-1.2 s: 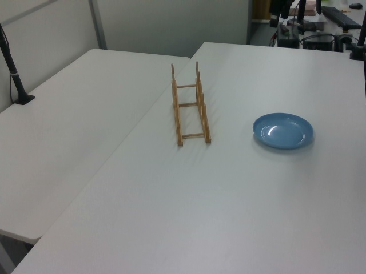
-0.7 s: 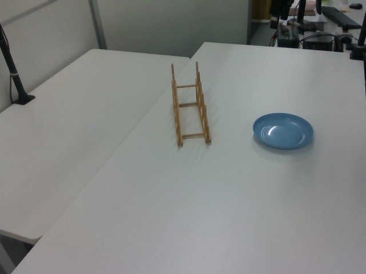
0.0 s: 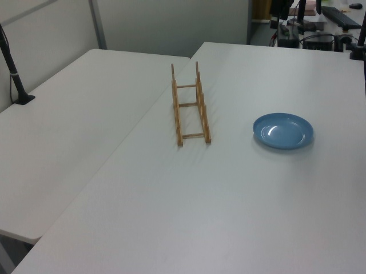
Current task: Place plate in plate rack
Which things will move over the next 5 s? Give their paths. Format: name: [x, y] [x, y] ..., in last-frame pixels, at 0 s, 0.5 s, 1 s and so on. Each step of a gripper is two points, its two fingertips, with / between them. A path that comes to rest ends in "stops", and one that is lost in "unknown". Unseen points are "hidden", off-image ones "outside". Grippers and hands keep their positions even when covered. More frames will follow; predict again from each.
blue plate: [283, 131] [283, 131] [283, 131] [283, 131] [284, 133] [269, 133] [263, 119] [247, 83] [223, 59] [200, 43] [188, 50]
gripper: [283, 20]/[274, 28] [293, 31]/[294, 40] [291, 71]/[293, 81] [280, 99]/[282, 110] [275, 118]/[274, 126] [270, 120]/[270, 122] [266, 102]/[266, 102] [259, 70]/[258, 71] [235, 26]/[234, 27] [222, 26]/[221, 27] [211, 38]/[210, 39]

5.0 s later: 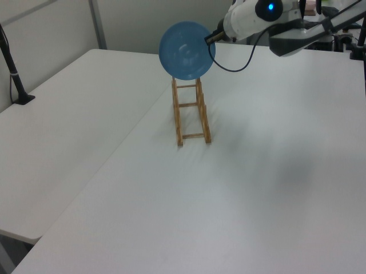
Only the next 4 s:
blue plate: [187, 51] [188, 63] [189, 76] stops
gripper: [211, 39]/[210, 39] [207, 48]/[206, 49] [210, 51]/[202, 56] [215, 33]/[194, 40] [233, 33]/[209, 34] [260, 51]/[233, 51] [276, 43]/[249, 46] [274, 37]/[260, 45] [283, 26]/[274, 34]

